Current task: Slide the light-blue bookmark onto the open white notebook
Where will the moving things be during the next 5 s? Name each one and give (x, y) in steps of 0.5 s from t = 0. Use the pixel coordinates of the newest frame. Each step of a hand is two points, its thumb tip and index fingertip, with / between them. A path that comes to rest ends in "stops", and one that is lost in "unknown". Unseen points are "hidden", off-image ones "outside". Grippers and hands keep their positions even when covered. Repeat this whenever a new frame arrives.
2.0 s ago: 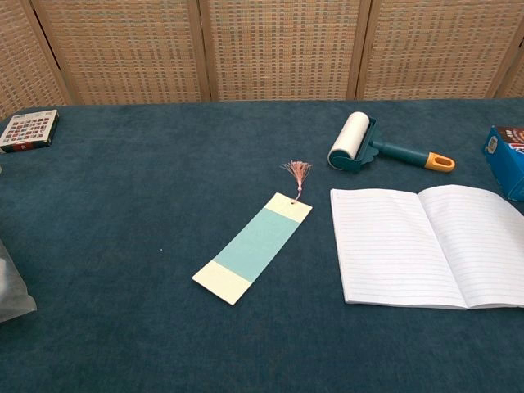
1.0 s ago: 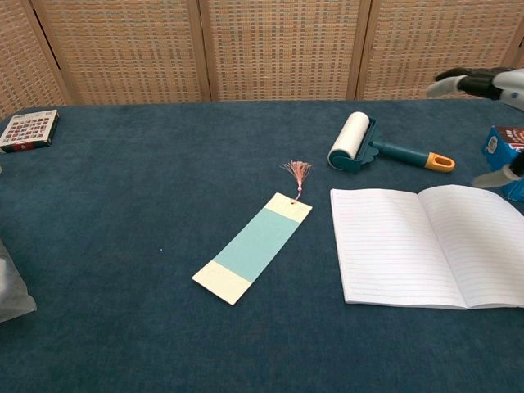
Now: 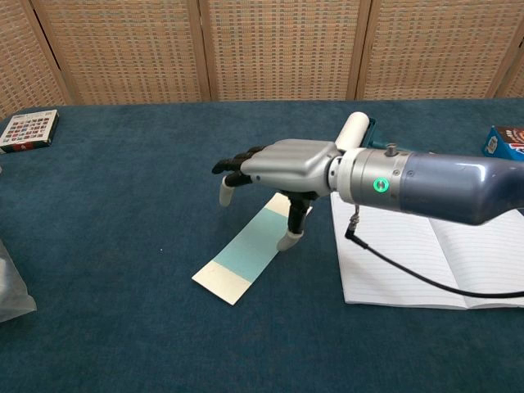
light-blue bookmark with pink tassel: (253, 245) (253, 245) (253, 245) (253, 245) (253, 245) (253, 245) (258, 247) (267, 244) (279, 231) (312, 228) (353, 238)
five-fingered robot hand: (278, 248)/(224, 204) (269, 263)/(214, 224) (271, 265)/(221, 230) (274, 262)/(227, 232) (274, 263)/(229, 234) (274, 263)/(232, 237) (278, 263)/(237, 238) (288, 260)/(245, 236) (300, 247)/(255, 223) (335, 243)/(289, 220) (379, 252)/(328, 230)

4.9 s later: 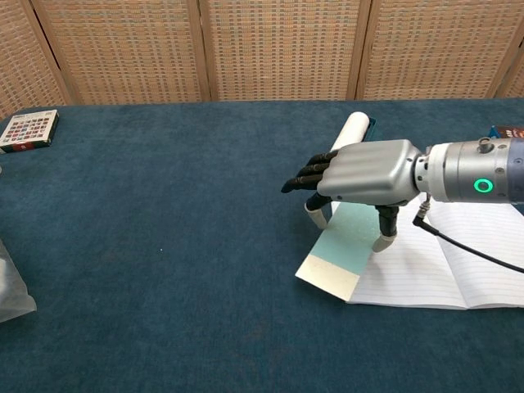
light-blue bookmark with pink tassel: (349, 235) (369, 251) (385, 249) (397, 246) (406, 243) (412, 243) (419, 244) (417, 244) (407, 249) stops
five-fingered robot hand: (374, 250)/(324, 228) (398, 260)/(342, 242) (413, 253)/(358, 241) (425, 251)/(370, 241) (434, 247)/(378, 240) (440, 244)/(384, 240) (447, 243)/(390, 241) (447, 240)/(384, 237) (442, 232)/(358, 223) (411, 216)/(348, 205) (397, 216)/(348, 211)

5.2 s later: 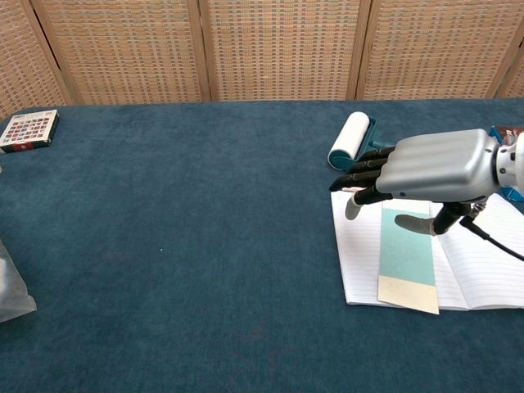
light-blue bookmark with pink tassel: (407, 249) (407, 249) (407, 249) (410, 250) (414, 250) (417, 249) (419, 246) (422, 247) (420, 243) (417, 238) (417, 238)
five-fingered robot hand: (395, 219)/(350, 218) (415, 237)/(379, 241) (436, 260)/(406, 265) (445, 269)/(417, 274) (452, 268)/(428, 276) (453, 267)/(431, 275) (453, 264)/(434, 272) (452, 266)/(436, 274) (451, 262)/(430, 266) (454, 251)/(421, 250) (458, 244)/(419, 240)

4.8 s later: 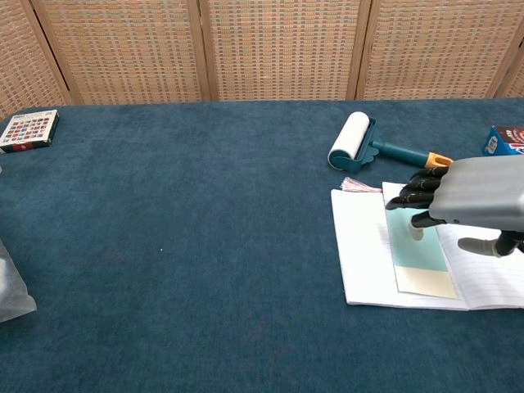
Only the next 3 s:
five-fingered robot hand: (458, 242)/(418, 239) (458, 247)/(420, 242) (459, 255)/(421, 251) (463, 257)/(426, 252) (468, 256)/(428, 252) (480, 243)/(425, 227) (512, 234)/(431, 181)

